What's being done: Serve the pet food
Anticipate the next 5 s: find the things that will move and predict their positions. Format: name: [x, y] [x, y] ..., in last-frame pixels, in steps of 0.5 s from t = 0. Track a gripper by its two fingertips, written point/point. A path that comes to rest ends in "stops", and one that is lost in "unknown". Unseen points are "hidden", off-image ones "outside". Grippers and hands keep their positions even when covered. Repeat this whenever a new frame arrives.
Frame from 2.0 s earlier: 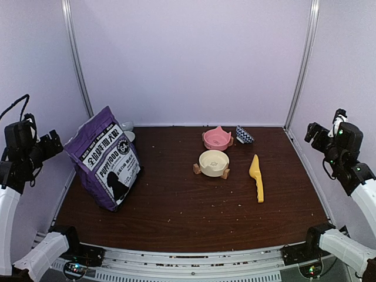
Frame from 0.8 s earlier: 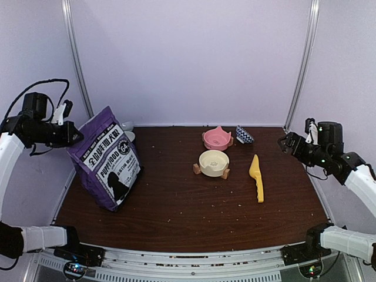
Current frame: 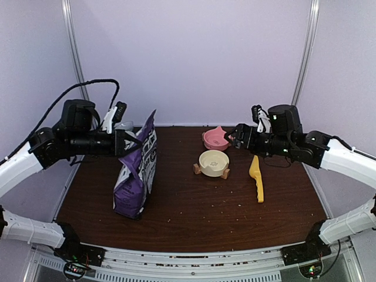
purple pet food bag: [137, 169] [178, 169] [171, 165] [171, 165] [171, 165] [171, 165] [171, 165] [175, 167] [180, 169] stops
robot's left gripper: [140, 144]/[141, 144] [178, 143]/[181, 143] [152, 107]/[164, 107] [150, 126]/[158, 127] [148, 127]/[154, 128] [150, 129]/[155, 130] [153, 135]/[155, 136] [173, 140]/[173, 140] [182, 143]/[183, 143] stops
robot's right gripper: [225, 136]/[243, 144] [204, 146]/[217, 150] [211, 137]/[227, 143] [212, 138]/[228, 143] [212, 139]/[228, 144] [212, 140]/[228, 145] [212, 140]/[228, 145] [207, 136]/[221, 142] [189, 131]/[199, 138] [185, 131]/[193, 136] [184, 132]/[191, 137]

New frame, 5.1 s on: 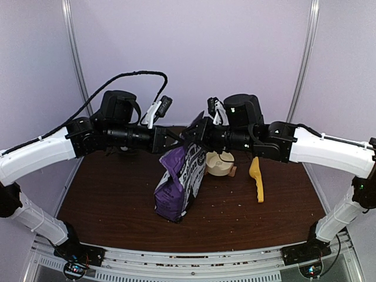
robot's left gripper: [183, 143]/[183, 143] [177, 137]/[184, 138] [160, 128]/[170, 129] [159, 131]/[168, 132] [162, 132]/[167, 133] [166, 134]/[166, 134] [178, 138]/[178, 138] [178, 138]/[178, 138] [179, 139]/[179, 139] [178, 138]/[178, 138] [163, 137]/[164, 137]
robot's right gripper: [184, 132]/[189, 135] [188, 136]/[188, 136] [189, 138]/[189, 138] [189, 138]/[189, 138] [189, 138]/[190, 138] [187, 136]/[192, 139] [186, 131]/[193, 135] [181, 127]/[187, 130] [180, 130]/[185, 132] [180, 130]/[180, 131] [179, 131]/[179, 131]

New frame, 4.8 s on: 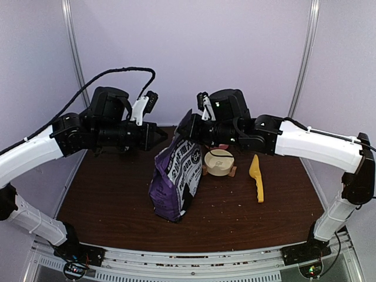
robot's left gripper: [166, 137]/[166, 137] [163, 128]/[175, 129] [165, 134]/[182, 137] [163, 137]/[176, 139] [166, 137]/[174, 139] [170, 140]/[175, 141] [172, 140]/[172, 140] [169, 141]/[169, 141] [168, 141]/[168, 141] stops
robot's right gripper: [179, 131]/[179, 131] [178, 132]/[179, 132] [179, 132]/[179, 132] [179, 132]/[179, 132] [179, 133]/[179, 133] [178, 134]/[178, 134] [176, 135]/[176, 135] [174, 137]/[174, 137] [173, 138]/[174, 138] stops

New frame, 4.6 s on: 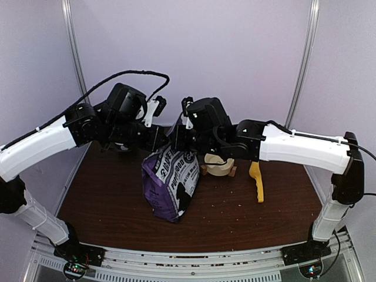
purple pet food bag: [171, 170] [171, 171] [171, 172] [172, 172] [172, 172] [174, 170] [173, 167] [173, 167] [171, 168] [170, 168] [162, 169]
robot's left gripper: [166, 141]/[166, 141] [165, 141]/[165, 141] [163, 141]/[163, 141] [157, 134]/[157, 134] [157, 134]/[157, 134] [153, 130]/[160, 131] [142, 99]/[160, 102] [150, 127]/[164, 131] [156, 134]/[158, 134] [156, 135]/[156, 135] [138, 131]/[138, 131]
robot's right gripper: [172, 138]/[172, 138] [171, 139]/[171, 139] [170, 140]/[170, 140] [172, 151]/[172, 151] [180, 146]/[180, 146] [188, 142]/[188, 142] [189, 120]/[203, 123] [177, 128]/[192, 130] [172, 134]/[182, 135] [170, 139]/[173, 139] [169, 137]/[169, 137]

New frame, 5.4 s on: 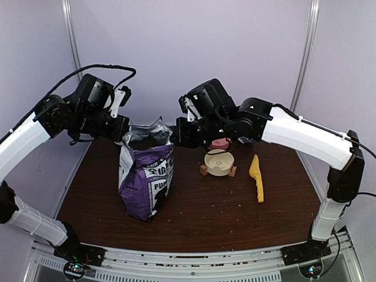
yellow plastic scoop: [257, 177] [257, 177] [257, 177] [257, 177] [257, 177] [253, 176] [238, 146] [202, 137] [197, 136] [203, 135] [208, 132]
robot's left gripper: [127, 129]/[127, 129] [131, 128]/[139, 129] [112, 114]/[134, 115] [103, 123]/[122, 121] [107, 127]/[125, 126] [101, 125]/[120, 123] [107, 112]/[125, 110] [119, 120]/[134, 117] [160, 123]/[175, 117] [169, 113]/[183, 103] [179, 120]/[189, 110]
robot's right gripper: [173, 138]/[173, 138] [175, 134]/[187, 135] [219, 123]/[242, 126] [257, 179]/[277, 181] [255, 193]/[272, 194] [255, 192]/[259, 192] [243, 170]/[248, 169] [211, 164]/[216, 160] [214, 161]/[219, 156] [226, 152]/[231, 146] [233, 146]/[237, 140]

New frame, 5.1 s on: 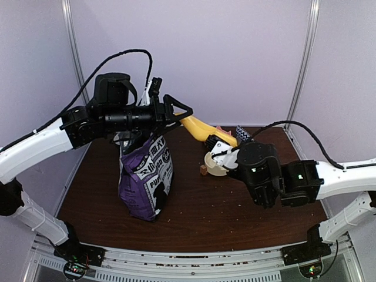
yellow plastic scoop: [209, 132] [207, 127] [205, 132] [203, 134] [202, 135] [203, 126] [191, 123] [193, 125] [197, 128] [201, 131] [204, 130]
robot's left gripper: [181, 122]/[192, 112] [178, 123]/[188, 110] [168, 120]/[174, 111] [170, 126]/[173, 122] [170, 126]/[171, 126] [170, 117]/[170, 117] [155, 116]/[155, 116] [157, 117]/[158, 117] [159, 117]/[159, 117] [163, 121]/[163, 121] [155, 120]/[163, 119]
robot's right gripper: [234, 146]/[238, 140] [235, 139]/[239, 133] [232, 141]/[236, 135] [231, 144]/[235, 137] [231, 145]/[235, 138] [226, 155]/[246, 127] [237, 127]/[264, 119] [229, 125]/[235, 129] [225, 133]/[225, 136] [225, 135]/[224, 136] [231, 132]/[232, 134]

